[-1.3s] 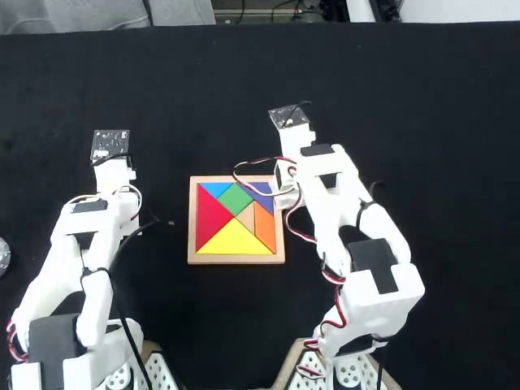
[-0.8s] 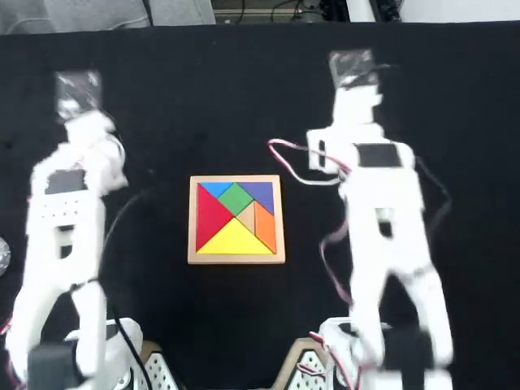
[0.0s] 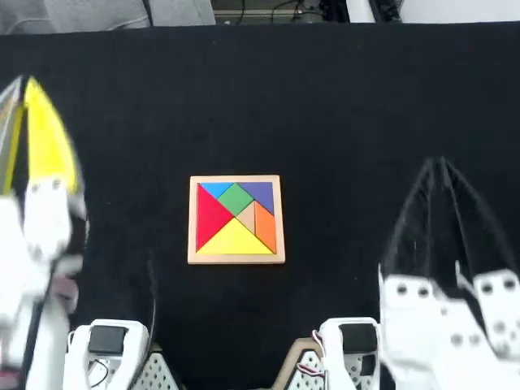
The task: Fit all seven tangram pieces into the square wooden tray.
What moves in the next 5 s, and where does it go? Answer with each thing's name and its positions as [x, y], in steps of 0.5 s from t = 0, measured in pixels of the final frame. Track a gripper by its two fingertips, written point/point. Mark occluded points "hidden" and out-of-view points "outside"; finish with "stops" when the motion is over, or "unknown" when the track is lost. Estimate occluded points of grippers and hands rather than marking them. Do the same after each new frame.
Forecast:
left gripper: [21, 76]/[32, 77] [35, 123]/[45, 123] [50, 169]/[58, 169] [89, 144]/[95, 144] [105, 148]/[111, 149] [118, 193]/[124, 194] [128, 232]/[134, 232] [127, 239]/[133, 240] [126, 247]/[132, 248] [126, 252]/[132, 253] [126, 252]/[132, 253]
right gripper: [430, 158]/[443, 158] [412, 178]/[422, 178] [393, 198]/[401, 197] [360, 172]/[367, 171] [328, 166]/[336, 165] [328, 205]/[335, 204] [330, 238]/[336, 237] [336, 245]/[342, 244] [342, 251]/[349, 250] [346, 254]/[353, 254] [346, 254]/[353, 254]

